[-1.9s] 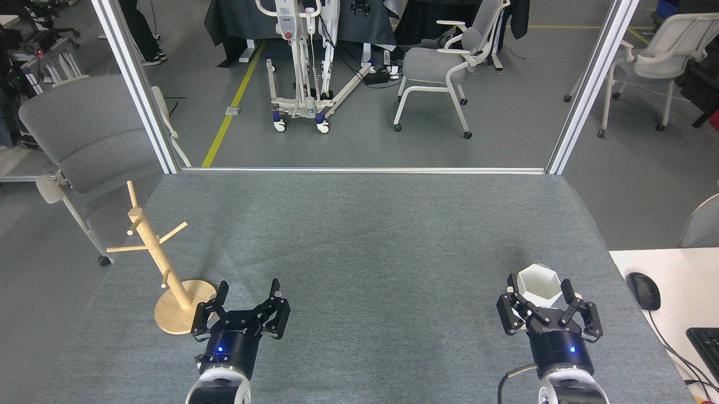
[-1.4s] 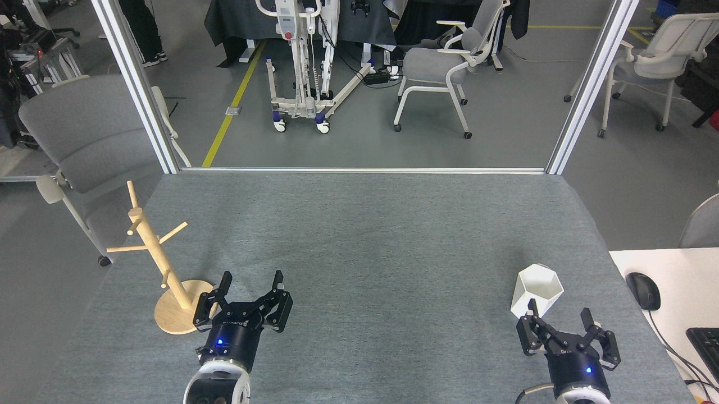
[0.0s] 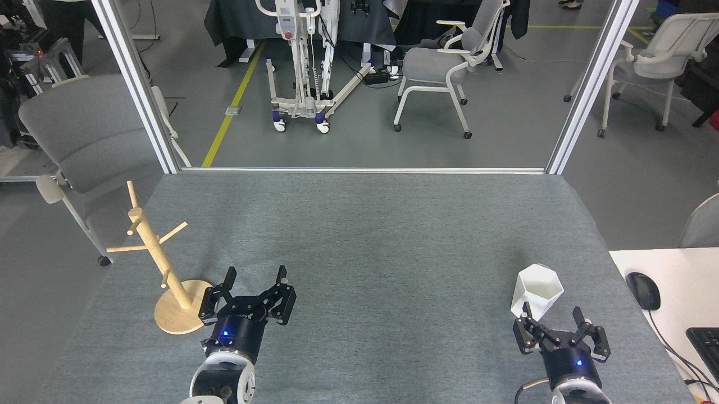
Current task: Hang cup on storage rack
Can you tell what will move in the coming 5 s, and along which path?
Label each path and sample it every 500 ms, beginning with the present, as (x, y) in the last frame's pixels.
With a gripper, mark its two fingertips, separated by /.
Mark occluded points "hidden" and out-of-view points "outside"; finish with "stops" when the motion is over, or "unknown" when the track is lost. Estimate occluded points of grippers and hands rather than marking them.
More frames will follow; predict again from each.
white hexagonal cup: (536, 292) (536, 292) (536, 292) (535, 291) (535, 289) (533, 260) (524, 222) (433, 242) (414, 246) (403, 251) (397, 258)
robot's left gripper: (238, 267)/(283, 266) (238, 265)/(283, 264) (239, 265)/(284, 264) (238, 266)/(283, 266) (238, 265)/(283, 265) (238, 265)/(283, 264) (248, 262)/(294, 271) (321, 258)/(361, 284) (364, 267)/(396, 301) (392, 263)/(423, 298) (400, 254)/(427, 282)
robot's right gripper: (576, 310)/(529, 306) (570, 299)/(525, 295) (562, 286)/(518, 283) (560, 284)/(516, 281) (541, 281)/(529, 281) (565, 235)/(559, 235) (529, 215)/(526, 214) (436, 236)/(436, 236) (418, 238)/(418, 238) (404, 244)/(404, 244) (395, 252)/(395, 252)

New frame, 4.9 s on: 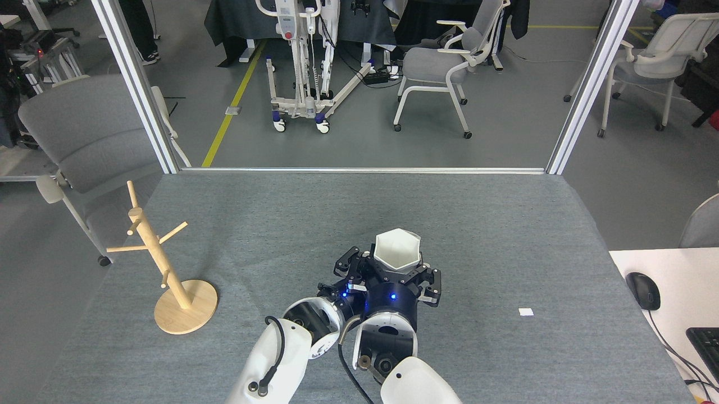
white hexagonal cup: (397, 257) (399, 261) (398, 259) (394, 264) (368, 286) (276, 314) (156, 330) (73, 309) (61, 268) (93, 262) (110, 263)
robot's left gripper: (396, 254)/(427, 287) (414, 268)/(414, 268) (412, 269)/(412, 269) (409, 277)/(409, 277) (398, 290)/(398, 290) (295, 314)/(295, 314) (172, 335)/(172, 335) (80, 301)/(80, 301) (77, 266)/(77, 266) (101, 259)/(101, 259) (114, 260)/(114, 260)
robot's right gripper: (394, 252)/(394, 252) (395, 257)/(395, 257) (419, 262)/(370, 253) (410, 259)/(360, 251) (445, 211)/(391, 199) (506, 218)/(456, 204) (579, 278)/(529, 271) (582, 288)/(533, 283) (582, 285)/(533, 280) (579, 279)/(530, 275) (579, 277)/(530, 273)

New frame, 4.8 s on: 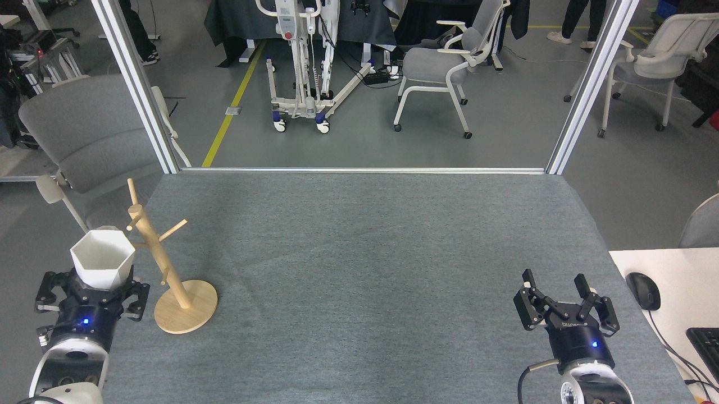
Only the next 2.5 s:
white hexagonal cup: (106, 260) (117, 269) (123, 277) (134, 277) stops
robot's left gripper: (113, 259)/(113, 259) (113, 266)/(137, 271) (102, 278)/(154, 287) (119, 318)/(168, 329) (251, 288)/(294, 298) (265, 248)/(310, 253)
robot's right gripper: (578, 277)/(530, 273) (579, 278)/(531, 274) (579, 276)/(531, 273) (577, 270)/(528, 266) (562, 261)/(514, 258) (554, 259)/(506, 256)

